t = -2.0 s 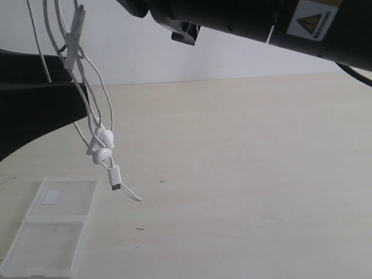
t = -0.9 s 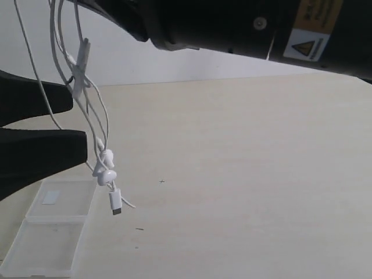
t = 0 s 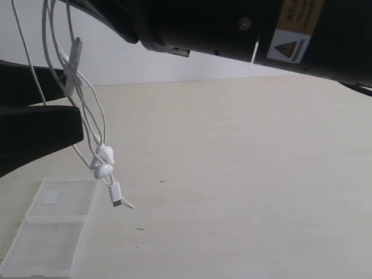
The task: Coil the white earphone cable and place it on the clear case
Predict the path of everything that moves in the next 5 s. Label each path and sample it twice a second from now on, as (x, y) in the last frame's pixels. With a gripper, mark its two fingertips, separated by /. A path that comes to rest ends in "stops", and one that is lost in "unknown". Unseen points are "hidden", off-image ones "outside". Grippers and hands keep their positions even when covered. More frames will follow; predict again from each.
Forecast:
white earphone cable: (78, 105) (66, 106) (70, 106) (70, 105) (69, 103) (66, 102) (62, 102) (60, 98) (58, 94) (57, 90) (57, 90)
robot's left gripper: (72, 82)/(84, 122) (65, 88)/(85, 129) (59, 75)/(84, 109) (73, 79)/(91, 116) (77, 80)/(91, 118) (78, 76)/(92, 107) (75, 70)/(91, 98) (74, 68)/(90, 94) (74, 68)/(90, 93) (85, 78)/(100, 98) (90, 81)/(102, 99)

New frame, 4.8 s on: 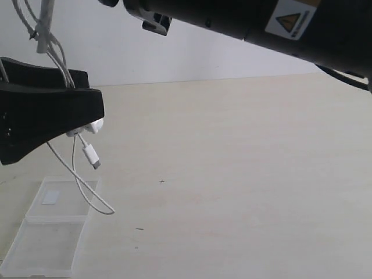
white earphone cable: (58, 90) (56, 90) (60, 93) (69, 98) (75, 102) (72, 103) (67, 117) (65, 128) (60, 142) (54, 163) (43, 184)
robot's left gripper: (89, 80)/(104, 101) (93, 86)/(98, 93) (76, 78)/(82, 86) (64, 73)/(71, 82) (63, 74)/(71, 82) (58, 71)/(66, 79) (48, 78)/(56, 83) (42, 90)/(51, 95) (37, 110)/(46, 116) (28, 139)/(38, 142) (6, 165)/(17, 169)
robot's right gripper: outside outside outside (96, 9)/(97, 9) (140, 57)/(140, 57) (151, 63)/(160, 66) (134, 126)/(177, 118) (119, 141)/(166, 117) (113, 147)/(157, 111) (51, 182)/(106, 113) (38, 179)/(99, 111)

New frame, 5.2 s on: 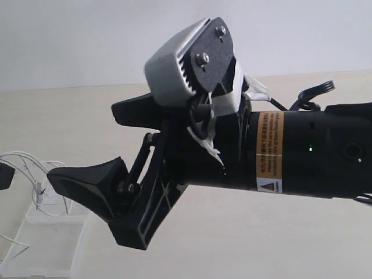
white earphone cable: (36, 193) (35, 196) (36, 193) (36, 186) (41, 195) (42, 204) (42, 210) (40, 220) stops
robot's left gripper: (0, 175)/(12, 179) outside/(11, 184) (4, 174)/(15, 177) outside/(12, 170) (17, 175)/(29, 173) (27, 185)/(39, 181) (31, 193)/(43, 188) (26, 209)/(39, 203) (23, 202)/(35, 195) (25, 211)/(37, 204) (24, 208)/(36, 201)
robot's right gripper: (53, 177)/(112, 114) (30, 207)/(87, 142) (17, 178)/(79, 123) (56, 181)/(112, 137) (89, 162)/(129, 140) (88, 165)/(129, 144) stops

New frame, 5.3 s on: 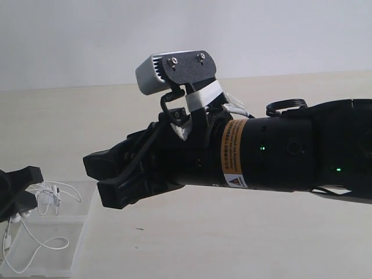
white earphone cable: (38, 221) (46, 217) (52, 216) (51, 221) (58, 226) (62, 225) stops
robot's left gripper: (24, 208)/(36, 201) (26, 210)/(39, 202) (46, 206)/(58, 200) (41, 218)/(54, 212) (30, 225)/(61, 210) (24, 220)/(64, 202) (17, 151)/(18, 151) outside outside outside outside
robot's right gripper: (87, 165)/(128, 144) (87, 165)/(128, 144) (87, 165)/(128, 144) (87, 165)/(128, 144) (87, 165)/(128, 144) (87, 165)/(128, 144) (159, 142)/(161, 141) (263, 104)/(264, 104) (327, 160)/(327, 160) (336, 170)/(337, 170) (336, 170)/(337, 170)

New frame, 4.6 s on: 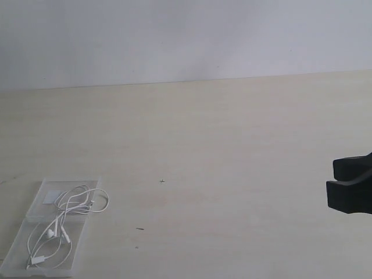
robot's right gripper: (336, 170)/(337, 170) (336, 170)/(337, 170) (336, 170)/(337, 170) (336, 171)/(337, 171) (336, 171)/(337, 171) (336, 171)/(337, 171) (354, 159)/(355, 159) outside outside outside outside

